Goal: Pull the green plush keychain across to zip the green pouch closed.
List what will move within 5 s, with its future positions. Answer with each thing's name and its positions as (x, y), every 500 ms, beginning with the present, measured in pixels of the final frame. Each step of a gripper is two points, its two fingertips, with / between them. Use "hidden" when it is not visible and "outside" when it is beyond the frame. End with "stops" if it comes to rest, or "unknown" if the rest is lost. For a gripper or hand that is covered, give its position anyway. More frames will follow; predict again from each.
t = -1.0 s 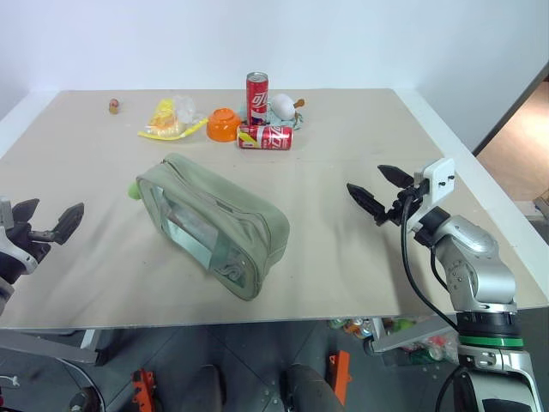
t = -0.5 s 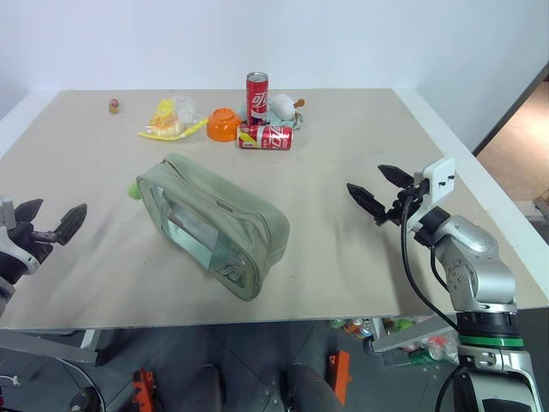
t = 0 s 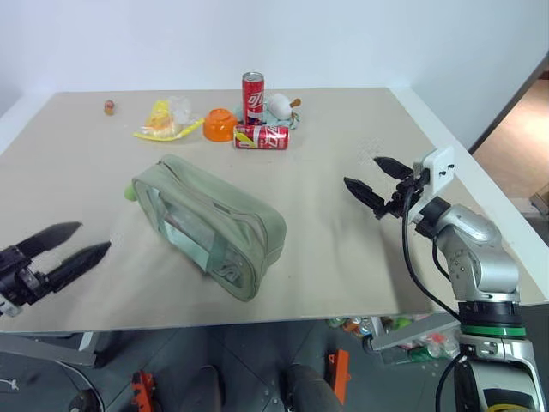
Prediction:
green zippered pouch: (213, 225) (213, 225) (213, 225) (209, 225) (233, 216) (257, 208) (269, 202) (269, 203) stops
green plush keychain: (137, 191) (137, 191) (137, 191) (137, 191) (156, 194) (176, 198) (187, 200) (187, 200) (187, 200) (184, 195) (190, 134)
left gripper: (82, 223)/(111, 243) (168, 240)/(186, 276) (178, 237)/(197, 273) (176, 238)/(196, 274) (185, 233)/(204, 269) (195, 228)/(213, 264) (205, 222)/(222, 258) (201, 215)/(221, 248) (150, 192)/(176, 210) (174, 201)/(181, 207) (179, 143)/(182, 148)
right gripper: (373, 159)/(344, 178) (314, 180)/(304, 217) (279, 201)/(266, 232) (269, 216)/(265, 223) (301, 190)/(292, 207) (332, 163)/(320, 191) (342, 176)/(324, 206) (335, 188)/(329, 194) (335, 195)/(330, 201) stops

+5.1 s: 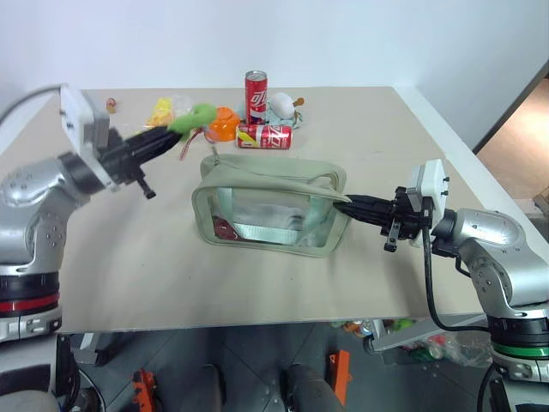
green zippered pouch: (271, 206) (271, 206) (271, 206) (271, 206) (273, 206) (276, 207) (280, 208) (281, 207) (282, 201) (282, 192) (276, 193)
green plush keychain: (192, 118) (273, 160) (267, 169) (258, 161) (260, 160) (263, 159) (269, 159) (276, 150) (325, 115) (395, 140) hidden
left gripper: (178, 128)/(182, 133) (262, 154)/(265, 166) (248, 160)/(257, 187) (201, 162)/(220, 187) (207, 176)/(218, 189) (213, 187)/(217, 191) (218, 189)/(222, 192) (218, 187)/(222, 191) (220, 181)/(225, 184) (223, 180)/(228, 183) (215, 179)/(223, 183)
right gripper: (336, 197)/(333, 204) (336, 196)/(333, 203) (336, 198)/(333, 204) (335, 195)/(331, 202) (329, 147)/(320, 170) (315, 115)/(301, 149) (276, 143)/(264, 166) (278, 140)/(276, 146) (332, 105)/(328, 112) (388, 146)/(383, 151) (338, 192)/(332, 197)

